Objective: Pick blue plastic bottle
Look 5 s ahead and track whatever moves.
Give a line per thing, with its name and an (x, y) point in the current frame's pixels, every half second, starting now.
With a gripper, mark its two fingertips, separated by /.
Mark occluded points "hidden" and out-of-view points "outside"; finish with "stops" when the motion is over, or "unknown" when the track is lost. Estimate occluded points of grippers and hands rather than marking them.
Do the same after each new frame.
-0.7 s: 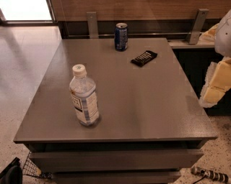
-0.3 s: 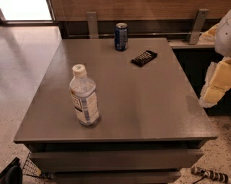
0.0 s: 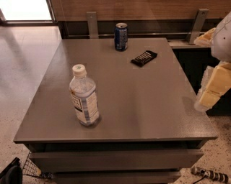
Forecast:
clear plastic bottle with blue label: (84, 97) (84, 97) (84, 97) (84, 97) (84, 97) (84, 97) (84, 97) (83, 96) (81, 95) (81, 92) (80, 82)
robot gripper: (198, 107)/(195, 42) (173, 119)/(171, 56) (147, 123)/(147, 63) (123, 124)/(126, 67) (114, 124)/(119, 67) (108, 125)/(114, 68) (94, 128)/(104, 73) (74, 114)/(84, 83) (70, 109)/(78, 86) (70, 104)/(77, 84) (70, 95)/(77, 74)

